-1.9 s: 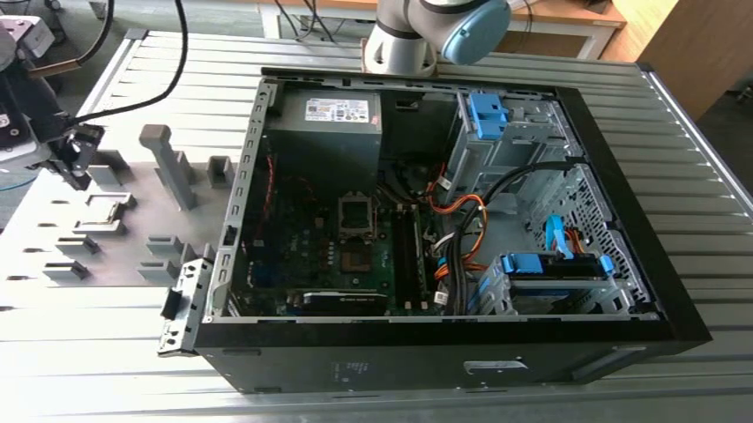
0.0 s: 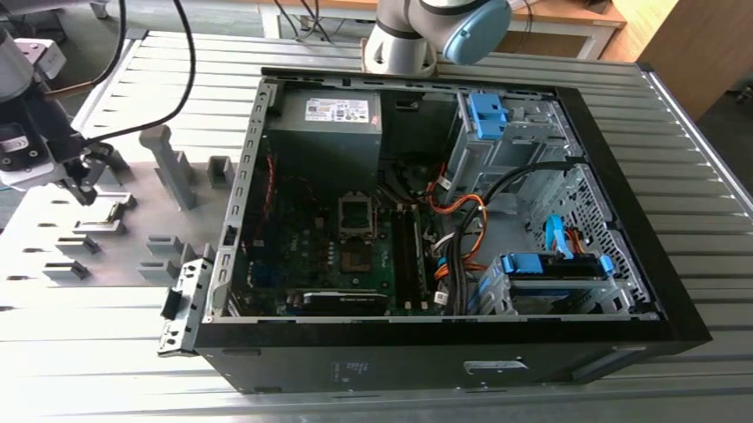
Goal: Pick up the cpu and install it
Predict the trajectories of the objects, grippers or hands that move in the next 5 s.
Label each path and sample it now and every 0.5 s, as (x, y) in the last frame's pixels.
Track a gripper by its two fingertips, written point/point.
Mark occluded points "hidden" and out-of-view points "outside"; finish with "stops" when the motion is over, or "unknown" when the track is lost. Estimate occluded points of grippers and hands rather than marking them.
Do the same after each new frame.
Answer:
gripper: (98, 210)/(98, 210) (100, 212)/(99, 212) (100, 212)/(99, 212) (100, 214)/(99, 214) (100, 215)/(100, 215) (103, 216)/(103, 216) (104, 216)/(103, 216) (106, 216)/(101, 216) (115, 215)/(92, 216) (120, 214)/(86, 216) (123, 218)/(89, 219)

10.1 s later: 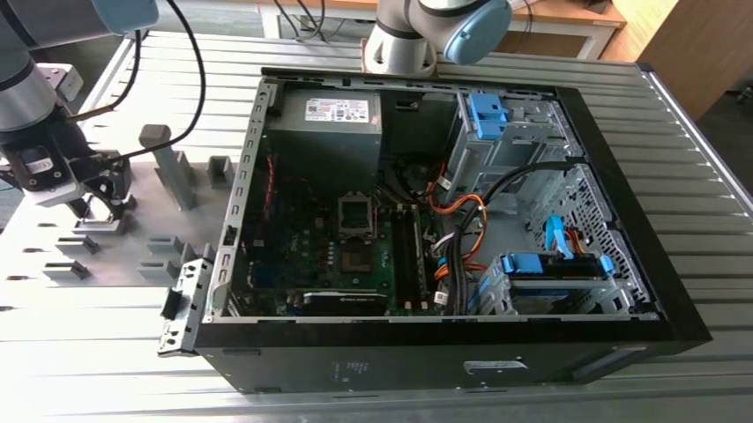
square silver CPU chip: (100, 213) (100, 213) (100, 213) (100, 213) (100, 212) (99, 210) (95, 205) (90, 200) (85, 195) (78, 187) (70, 178)
gripper: (127, 222)/(93, 223) (127, 222)/(93, 223) (124, 222)/(96, 223) (125, 222)/(96, 223) (125, 222)/(96, 223) (123, 221)/(94, 222) (121, 218)/(91, 219) (117, 214)/(88, 215) (113, 208)/(83, 209) (107, 201)/(76, 202) (99, 192)/(67, 193)

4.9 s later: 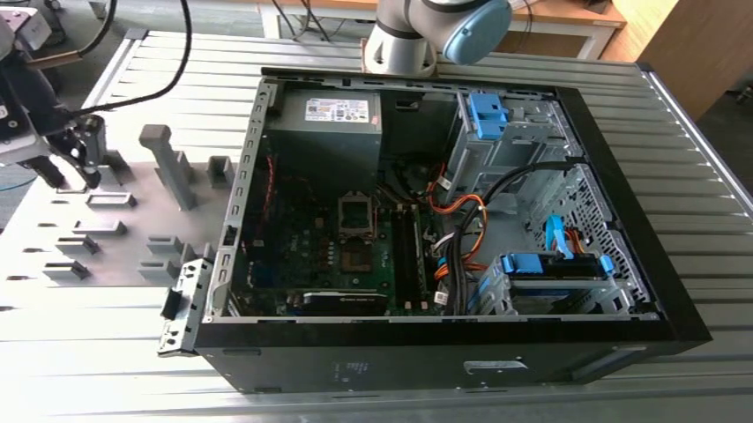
square silver CPU chip: (72, 180) (64, 171) (57, 162) (49, 153) (41, 145) (34, 136) (27, 128) (20, 120) (16, 114) stops
gripper: (101, 194)/(69, 195) (93, 185)/(60, 185) (86, 175)/(51, 176) (79, 168)/(44, 168) (72, 159)/(36, 160) (65, 150)/(28, 151) (59, 143)/(21, 143) (53, 136)/(14, 136) (47, 129)/(8, 129) stops

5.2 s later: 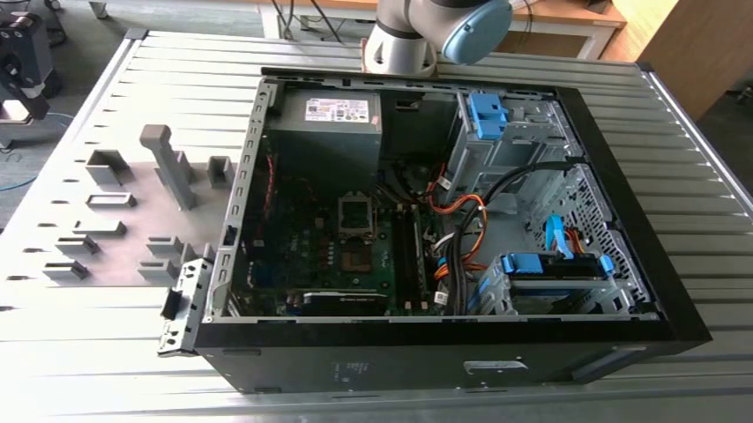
square silver CPU chip: (13, 110) (10, 108) (9, 107) (9, 107) (19, 107) (28, 108) (41, 109) (58, 109) (74, 110) (90, 111) (107, 111)
gripper: (46, 127)/(6, 128) (45, 126)/(5, 126) (43, 124)/(3, 124) (43, 123)/(3, 124) (48, 124)/(8, 124) (58, 124)/(19, 124) (71, 124)/(31, 124) (86, 124)/(46, 124) (102, 124)/(64, 124) (119, 124)/(81, 124) (136, 124)/(98, 124)

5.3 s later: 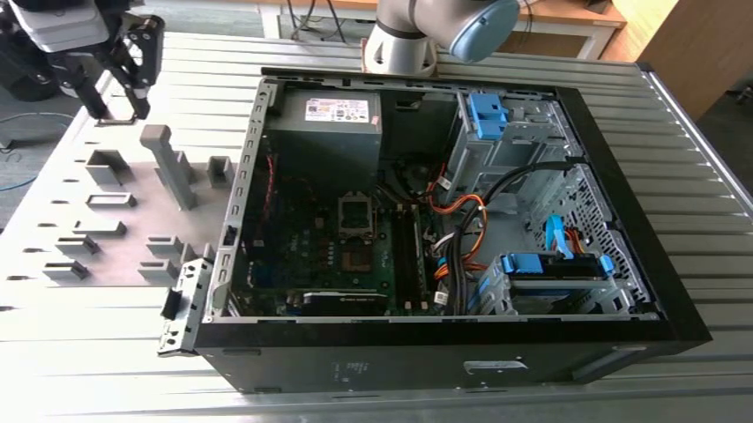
square silver CPU chip: (118, 112) (135, 112) (153, 113) (171, 114) (188, 115) (205, 116) (222, 116) (238, 116) (253, 118) (268, 118) (283, 118)
gripper: (146, 124)/(108, 124) (162, 124)/(124, 124) (179, 124)/(141, 124) (196, 124)/(158, 124) (213, 124)/(176, 124) (230, 124)/(193, 125) (246, 124)/(209, 125) (261, 124)/(225, 125) (275, 124)/(239, 125) (290, 125)/(254, 125) (305, 125)/(270, 125)

